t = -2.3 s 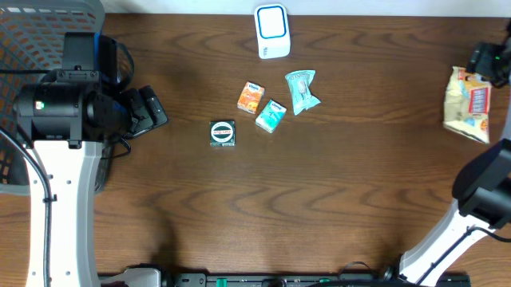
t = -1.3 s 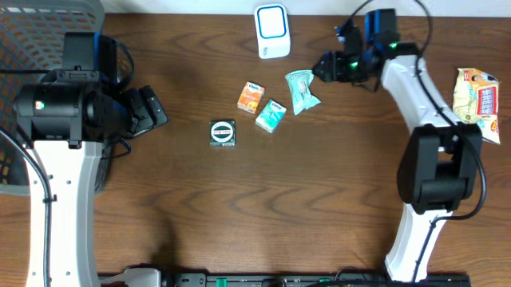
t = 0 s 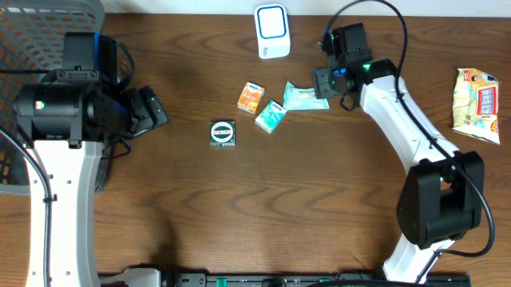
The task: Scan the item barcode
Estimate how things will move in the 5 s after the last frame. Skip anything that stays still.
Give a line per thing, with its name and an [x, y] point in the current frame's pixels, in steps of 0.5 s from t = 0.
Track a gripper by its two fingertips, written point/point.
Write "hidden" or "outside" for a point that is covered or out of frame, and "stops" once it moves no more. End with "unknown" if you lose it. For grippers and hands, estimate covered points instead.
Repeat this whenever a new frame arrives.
light mint wipes packet: [305, 97] [305, 97] [310, 108] [326, 141] [325, 141] [325, 141] [325, 140] [328, 140] [329, 140] [328, 140] [323, 144]
robot's right gripper: [313, 81]/[339, 74] [303, 86]/[324, 80] [309, 106]/[325, 101] [326, 133]/[347, 126] [316, 151]/[327, 145] [313, 152]/[313, 152] [315, 158]/[315, 158] [306, 128]/[309, 128] [325, 119]/[339, 118] [333, 132]/[349, 131] [325, 139]/[337, 139]

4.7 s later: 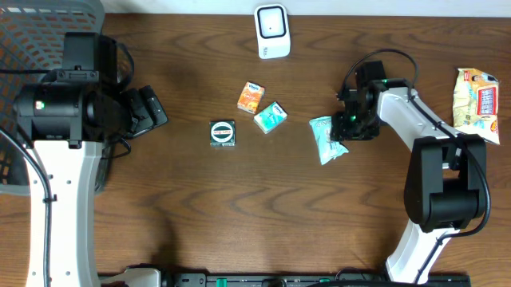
light mint wipes packet: [327, 140] [320, 147] [320, 147] [318, 148] [313, 144] [307, 136] [306, 134] [304, 138] [290, 148] [286, 160] [292, 160]
robot's right gripper: [331, 137]/[346, 137] [325, 144]/[340, 145] [325, 133]/[341, 133] [317, 143]/[329, 144] [312, 153]/[312, 153] [309, 135]/[309, 135] [310, 134]/[310, 134] [309, 135]/[309, 135] [292, 146]/[292, 146] [289, 158]/[289, 158] [301, 161]/[301, 161]

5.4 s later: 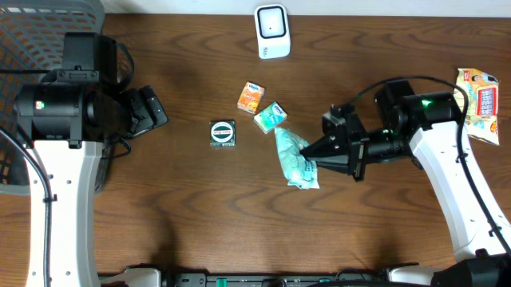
light mint wipes packet: [296, 159] [319, 138] [347, 148] [353, 147] [357, 146] [354, 146] [316, 143] [298, 142] [282, 154] [280, 159] [279, 163]
robot's right gripper: [300, 155]/[300, 155] [321, 134]/[321, 134] [357, 137]/[357, 137] [352, 126]/[364, 125] [342, 146]/[357, 142] [355, 147]/[355, 147] [312, 144]/[313, 144] [298, 143]/[299, 143] [282, 156]/[282, 156] [278, 168]/[278, 168] [280, 169]/[280, 169]

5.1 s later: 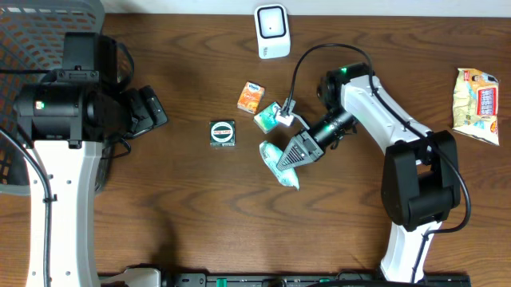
light mint wipes packet: [279, 164] [313, 155] [306, 153] [306, 153] [306, 147] [304, 122] [288, 35] [273, 27] [293, 41] [353, 64] [413, 86]
robot's right gripper: [279, 167]/[279, 167] [311, 157]/[311, 156] [291, 154]/[317, 147] [308, 142]/[328, 143] [303, 155]/[311, 155] [303, 123]/[303, 123] [280, 20]/[280, 20] [272, 30]/[272, 30] [301, 41]/[301, 41] [431, 60]/[431, 60] [451, 91]/[463, 94]

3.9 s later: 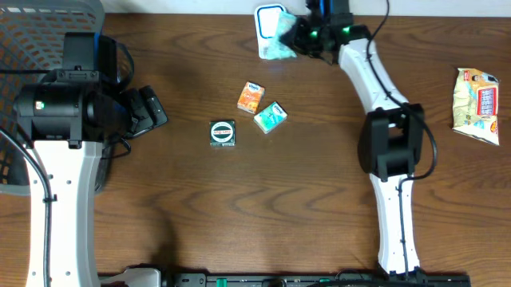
light mint wipes packet: [281, 37] [341, 59] [401, 81] [438, 95] stops
small teal tissue pack: [271, 117] [271, 117] [271, 117] [271, 117] [271, 117] [271, 117] [271, 119] [272, 122] [273, 129] [280, 128] [285, 130]
robot's right gripper: [284, 38]/[284, 38] [419, 50]/[419, 50] [446, 87]/[453, 88] [417, 86]/[427, 90] [313, 87]/[328, 92] [273, 107]/[290, 117] [266, 117]/[276, 125] [277, 127]/[277, 127] [278, 134]/[278, 134] [285, 129]/[285, 129] [290, 132]/[290, 132]

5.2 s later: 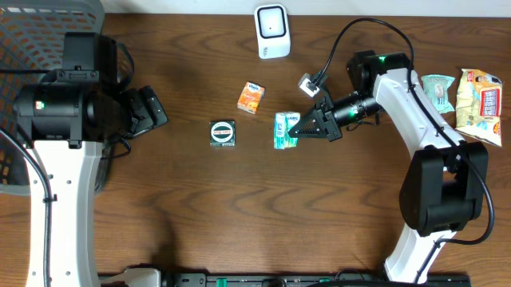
small teal tissue pack: [287, 131] [290, 124] [292, 120] hidden hidden hidden hidden hidden hidden [462, 100] [459, 100]
robot's right gripper: [290, 132]/[290, 132] [289, 123]/[289, 123] [300, 102]/[300, 102] [293, 30]/[293, 30] [293, 2]/[293, 2] [291, 15]/[291, 15] [290, 19]/[290, 19] [317, 23]/[317, 23] [454, 55]/[454, 55] [455, 90]/[490, 95] [406, 53]/[430, 58]

